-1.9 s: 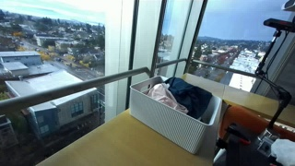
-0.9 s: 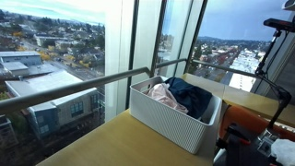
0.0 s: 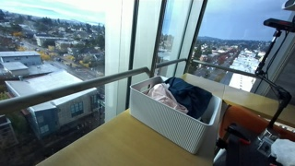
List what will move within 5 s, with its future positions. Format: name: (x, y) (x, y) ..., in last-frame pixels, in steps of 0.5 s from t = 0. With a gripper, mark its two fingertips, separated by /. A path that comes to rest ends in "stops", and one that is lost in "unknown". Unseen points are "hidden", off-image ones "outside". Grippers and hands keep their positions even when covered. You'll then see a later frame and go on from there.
gripper: outside outside outside outside (266, 55)/(269, 54) (224, 56)/(222, 58) (199, 70)/(197, 79) (191, 88)/(189, 99) (190, 96)/(187, 107) (189, 104)/(187, 115) (187, 109)/(186, 115)

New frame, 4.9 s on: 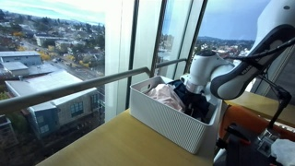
navy blue garment: (189, 98) (188, 92) (182, 77) (161, 56) (117, 53) (111, 76) (111, 103) (120, 124) (133, 142) (135, 145) (136, 146)
light pink drawstring bag: (165, 99) (165, 97) (164, 90) (152, 106) (142, 149) hidden hidden hidden (130, 126) stops
white textured towel: hidden (194, 110) (194, 89) (190, 55) (195, 15) (189, 47) (181, 90) hidden hidden hidden hidden
maroon shirt: hidden hidden (187, 104) (185, 87) (173, 91) (167, 111) (163, 132) hidden hidden hidden hidden
purple patterned cloth: hidden hidden hidden (147, 86) (112, 122) hidden hidden hidden (147, 161) (146, 163) (145, 164)
gripper: (188, 109)/(186, 116) (187, 103)/(187, 104) (184, 82)/(184, 82) (178, 50)/(178, 50) (166, 13)/(166, 13) (160, 34)/(160, 34) (151, 75)/(151, 75) (148, 105)/(148, 105) (146, 103)/(148, 113) (146, 66)/(148, 80) (166, 62)/(165, 71)

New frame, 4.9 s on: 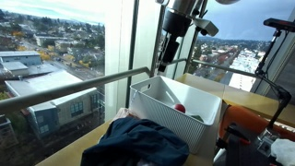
red plush radish with green leaves: (186, 114) (186, 114) (186, 114) (186, 114) (186, 114) (186, 114) (185, 113) (168, 100) (151, 94) (138, 109) (146, 127)
gripper: (161, 61)/(161, 71) (176, 73)/(174, 81) (178, 87)/(176, 95) (178, 95)/(176, 103) (179, 102)/(177, 111) (179, 108)/(177, 115) (177, 109)/(177, 110) (163, 92)/(163, 93) (139, 80)/(139, 83) (125, 87)/(125, 90) (135, 107)/(135, 110)

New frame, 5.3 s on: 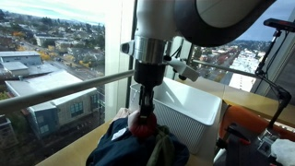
gripper: (142, 119)/(142, 122) (147, 127)/(147, 132) (143, 96)/(141, 107) (144, 69)/(143, 76) (146, 73)/(153, 81) (143, 78)/(160, 86) (143, 83)/(161, 91) (135, 92)/(152, 100) stops

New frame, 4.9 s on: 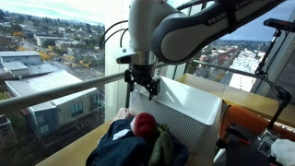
gripper: (133, 91)/(150, 99) (132, 89)/(149, 97) (131, 88)/(148, 97) (131, 88)/(148, 97) (130, 88)/(147, 96) (130, 88)/(146, 97) (130, 88)/(146, 97) (129, 89)/(145, 98) (127, 96)/(143, 105) (129, 96)/(141, 104) (134, 99)/(137, 101)

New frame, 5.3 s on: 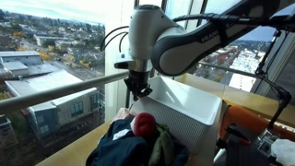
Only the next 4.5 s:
gripper: (136, 99)/(136, 99) (130, 98)/(131, 98) (129, 100)/(130, 100) (122, 104)/(122, 104) (112, 104)/(112, 104) (107, 106)/(107, 106) (103, 109)/(103, 109) (104, 109)/(104, 109) (106, 113)/(107, 113) (110, 117)/(111, 117)

